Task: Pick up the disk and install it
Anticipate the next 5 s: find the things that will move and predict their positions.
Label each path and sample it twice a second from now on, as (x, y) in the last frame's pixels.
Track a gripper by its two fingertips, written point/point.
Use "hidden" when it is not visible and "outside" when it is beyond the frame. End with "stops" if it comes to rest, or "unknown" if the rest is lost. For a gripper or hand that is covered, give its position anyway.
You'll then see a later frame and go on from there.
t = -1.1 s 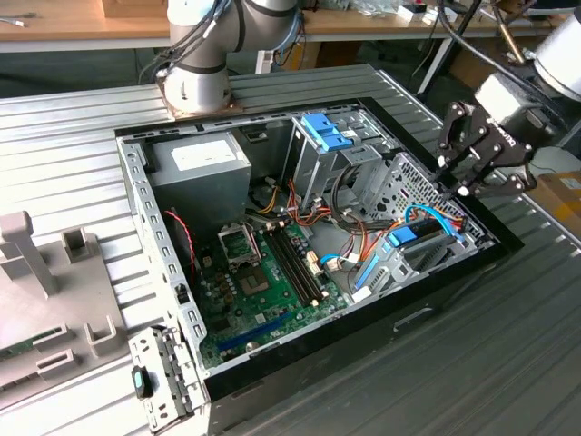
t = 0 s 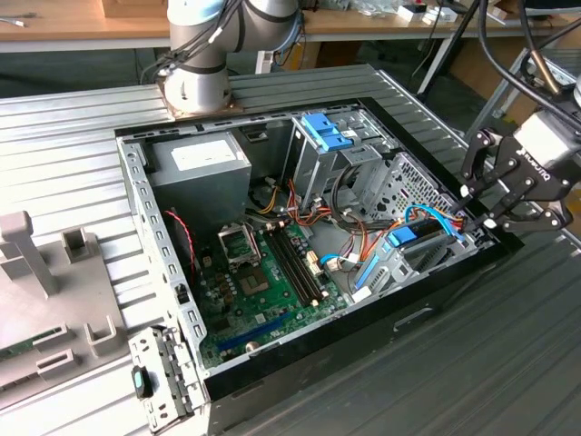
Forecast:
gripper: (460, 209)/(473, 225) (463, 209)/(477, 225) (462, 211)/(476, 227) (458, 220)/(473, 234) (458, 221)/(473, 235) (458, 221)/(473, 235) (461, 224)/(470, 232) (463, 226)/(468, 230) (464, 221)/(469, 225) (464, 219)/(468, 223) (458, 222)/(462, 226)

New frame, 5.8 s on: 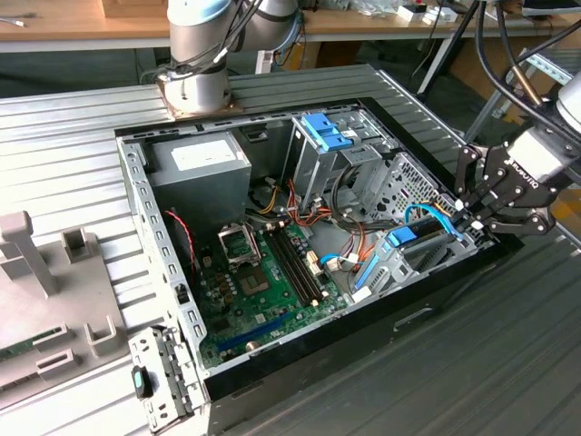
black power connector with coloured wires: (446, 218) (444, 217) (442, 216) (440, 215) (438, 214) (433, 213) (429, 211) (426, 210) stops
blue SATA data cable: (431, 213) (431, 212) (430, 211) (429, 211) (428, 210) (426, 207) (423, 205) stops
gripper: (455, 223)/(459, 227) (454, 223)/(458, 228) (451, 219)/(455, 224) (451, 219)/(455, 223) (448, 218)/(451, 222) (446, 218)/(449, 222) (434, 213)/(437, 217) stops

